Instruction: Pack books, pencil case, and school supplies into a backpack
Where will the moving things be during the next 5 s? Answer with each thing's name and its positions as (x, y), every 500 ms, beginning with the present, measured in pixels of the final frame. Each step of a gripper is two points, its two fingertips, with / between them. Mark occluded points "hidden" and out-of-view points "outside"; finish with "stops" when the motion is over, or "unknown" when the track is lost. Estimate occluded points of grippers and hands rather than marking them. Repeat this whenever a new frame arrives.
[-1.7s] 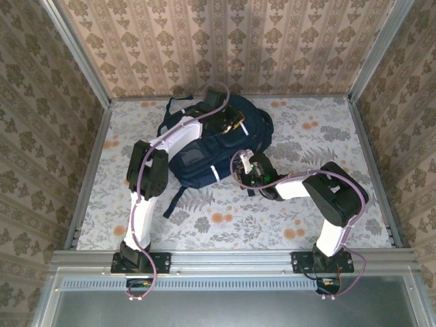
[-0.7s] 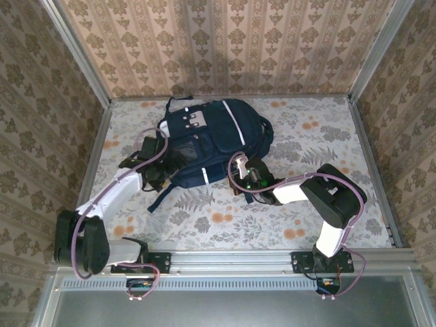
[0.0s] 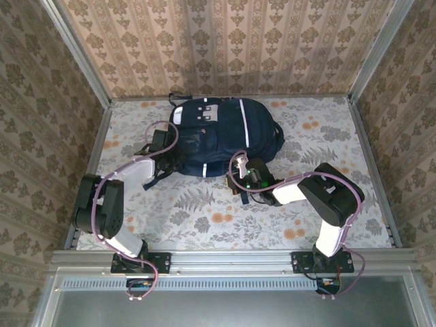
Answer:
left gripper: (178, 167)/(183, 163) (178, 168)/(183, 164) (179, 170)/(184, 166) (179, 171)/(184, 167) (178, 172)/(183, 167) (177, 173)/(182, 168) (177, 172)/(182, 167) (176, 167)/(181, 162) (173, 157)/(178, 152) (169, 158)/(173, 152) (190, 171)/(196, 165)
right gripper: (232, 192)/(227, 177) (231, 191)/(227, 177) (231, 189)/(227, 176) (231, 188)/(228, 176) (233, 188)/(231, 176) (235, 188)/(233, 176) (243, 184)/(242, 173) (253, 181)/(252, 169) (249, 184)/(248, 171) (235, 191)/(233, 178) (229, 190)/(227, 177)

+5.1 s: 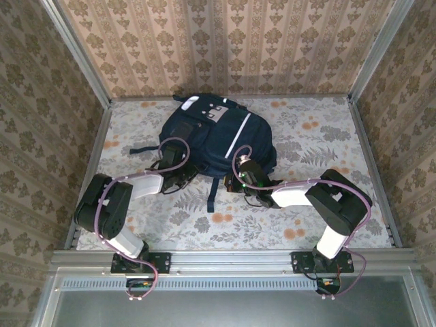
left gripper: (195, 173)/(200, 168) (190, 171)/(194, 166) (189, 170)/(195, 164) (190, 171)/(199, 162) (191, 172)/(203, 160) (194, 171)/(206, 159) (196, 169)/(208, 156) (194, 164)/(207, 149) (199, 163)/(212, 147) (197, 161)/(208, 148) (194, 159)/(203, 148)
right gripper: (228, 189)/(225, 176) (239, 190)/(237, 177) (242, 189)/(239, 175) (239, 185)/(236, 172) (236, 181)/(233, 168) (239, 182)/(236, 169) (243, 184)/(240, 171) (244, 183)/(239, 170) (233, 182)/(228, 171) (234, 182)/(230, 171) (239, 182)/(234, 170)

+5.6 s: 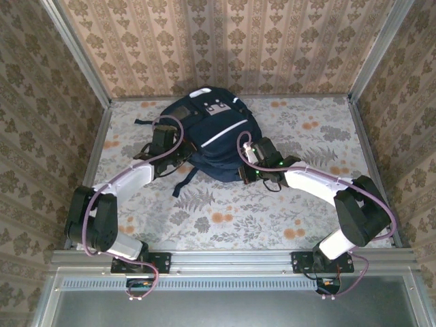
navy blue backpack: (213, 131) (211, 132) (210, 134) (208, 135) (206, 136) (206, 136) (207, 136) (207, 136) (206, 136) (195, 142) (196, 144)
left gripper: (189, 157)/(196, 149) (193, 166)/(202, 156) (197, 175)/(208, 163) (193, 172)/(201, 164) (182, 166)/(187, 161) (172, 164)/(178, 160) (196, 172)/(206, 163) (202, 174)/(211, 166) (201, 173)/(206, 168) (159, 172)/(164, 167) (161, 174)/(166, 169)
right gripper: (244, 182)/(239, 168) (232, 185)/(226, 171) (219, 188)/(214, 174) (224, 187)/(219, 173) (235, 182)/(231, 168) (244, 172)/(241, 160) (237, 178)/(234, 166) (235, 180)/(232, 168) (234, 180)/(230, 168) (240, 183)/(236, 168) (213, 199)/(208, 187)

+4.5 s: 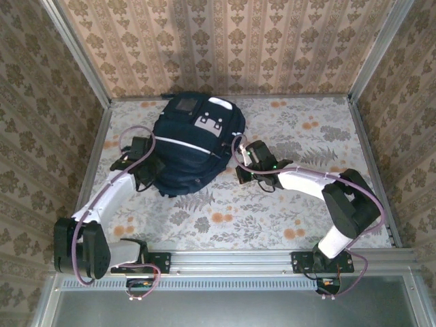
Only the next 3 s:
navy blue backpack: (195, 142) (196, 144) (196, 144) (195, 144) (198, 143) (205, 143) (208, 144)
left gripper: (159, 172)/(164, 167) (161, 174)/(166, 169) (161, 176)/(166, 170) (160, 176)/(165, 170) (169, 179)/(176, 172) (186, 174)/(191, 159) (177, 171)/(178, 160)
right gripper: (240, 183)/(236, 168) (213, 199)/(208, 187) (207, 199)/(202, 185) (221, 196)/(215, 181) (234, 187)/(229, 173) (263, 161)/(284, 157) (289, 153)/(325, 154)

